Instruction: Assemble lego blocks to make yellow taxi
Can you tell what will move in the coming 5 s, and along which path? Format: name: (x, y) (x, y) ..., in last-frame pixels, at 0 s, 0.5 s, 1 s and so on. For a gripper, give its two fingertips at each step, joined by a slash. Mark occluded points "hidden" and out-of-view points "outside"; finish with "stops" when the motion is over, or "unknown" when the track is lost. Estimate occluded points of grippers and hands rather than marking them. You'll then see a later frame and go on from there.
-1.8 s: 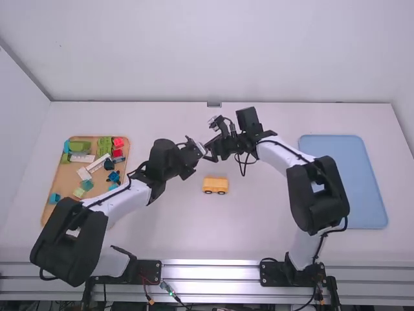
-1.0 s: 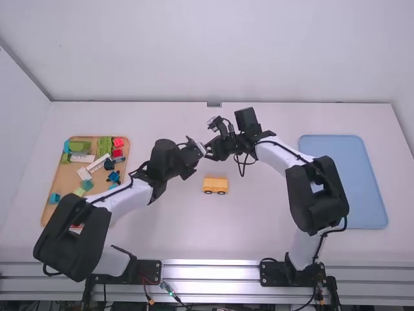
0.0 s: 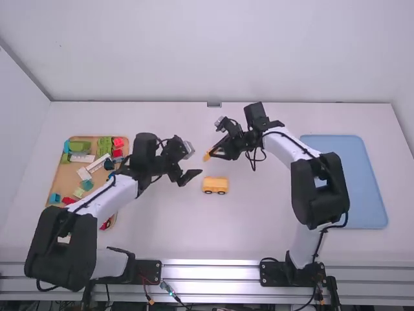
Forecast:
small yellow lego block: (208, 155) (207, 156) (205, 158) (204, 160) (201, 166) (192, 178) (185, 188) stops
robot's left gripper: (189, 148)/(202, 170) (199, 150)/(203, 172) (202, 153)/(205, 173) (204, 160)/(204, 167) (199, 166)/(200, 172) (183, 179)/(183, 186) (182, 184)/(181, 192) (183, 184)/(182, 191) (183, 173)/(183, 197) (183, 173)/(180, 198) (183, 164)/(183, 188)
robot's right gripper: (210, 154)/(213, 150) (210, 159)/(210, 152) (206, 164)/(204, 157) (206, 164)/(204, 156) (208, 172)/(204, 147) (219, 166)/(219, 145) (216, 170)/(217, 150) (216, 168)/(218, 147) (218, 161)/(225, 141) (219, 161)/(227, 139) (222, 170)/(228, 147)

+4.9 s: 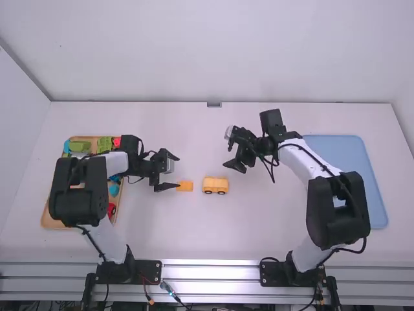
small yellow lego block: (184, 186) (184, 186) (184, 186) (185, 185) (185, 184) (186, 184) (186, 183) (192, 182) (208, 183) (210, 184) (210, 186)
robot's left gripper: (180, 160)/(180, 185) (185, 166)/(184, 190) (186, 171)/(185, 195) (187, 179)/(187, 190) (187, 181)/(187, 188) (188, 181)/(187, 188) (187, 180)/(187, 187) (189, 176)/(189, 183) (210, 179)/(209, 186) (212, 183)/(212, 189) (213, 183)/(212, 189)
robot's right gripper: (223, 164)/(229, 141) (218, 189)/(221, 164) (221, 195)/(225, 171) (222, 193)/(224, 173) (218, 195)/(222, 174) (217, 194)/(219, 177) (218, 193)/(219, 178) (218, 193)/(219, 179) (215, 197)/(215, 183) stops

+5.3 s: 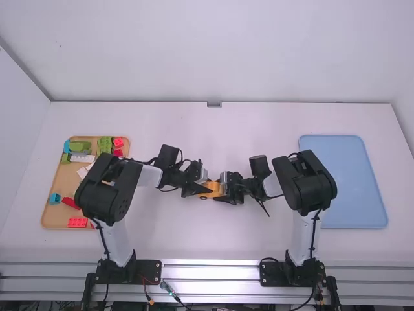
yellow toy car base with wheels: (210, 190) (212, 190) (212, 190) (212, 190) (211, 190) (211, 190) (210, 189) (213, 183) (251, 161) (301, 144) hidden
small yellow lego block: (211, 187) (213, 187) (213, 187) (213, 187) (212, 187) (212, 187) (211, 186) (214, 179) (252, 158) (302, 141) hidden
robot's left gripper: (212, 184)/(212, 191) (214, 185)/(214, 192) (214, 186)/(214, 193) (215, 185)/(215, 194) (215, 185)/(215, 193) (212, 185)/(213, 195) (205, 180)/(205, 192) (169, 152)/(176, 174) (148, 152)/(161, 159) (154, 143)/(172, 151) (155, 144)/(174, 150)
robot's right gripper: (215, 197)/(215, 183) (216, 197)/(216, 183) (216, 197)/(216, 182) (216, 197)/(216, 182) (216, 197)/(216, 182) (215, 197)/(215, 183) (214, 196)/(215, 182) (214, 195)/(215, 181) (239, 159)/(247, 147) (323, 161)/(340, 162) (323, 175)/(345, 179)

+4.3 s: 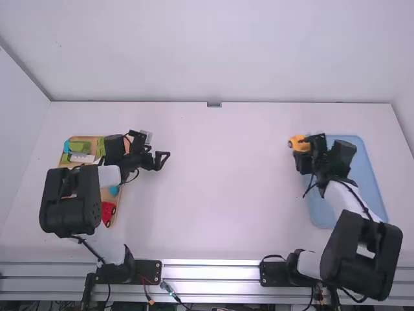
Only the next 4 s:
yellow toy car base with wheels: (301, 144) hidden hidden hidden hidden hidden (332, 176) stops
small yellow lego block: (302, 141) hidden hidden hidden hidden hidden (334, 173) stops
robot's left gripper: (152, 147)/(169, 154) (158, 142)/(176, 150) (161, 146)/(182, 152) (170, 134)/(192, 144) (146, 125)/(169, 130) (128, 147)/(144, 148) (134, 175)/(140, 176) (138, 186)/(138, 186) (134, 180)/(134, 180)
robot's right gripper: (292, 151)/(307, 148) (332, 172)/(348, 176) (313, 180)/(339, 185) (287, 148)/(316, 148) (286, 139)/(312, 140) (293, 144)/(311, 144) (295, 168)/(301, 168) (293, 183)/(293, 183) (297, 179)/(297, 179)

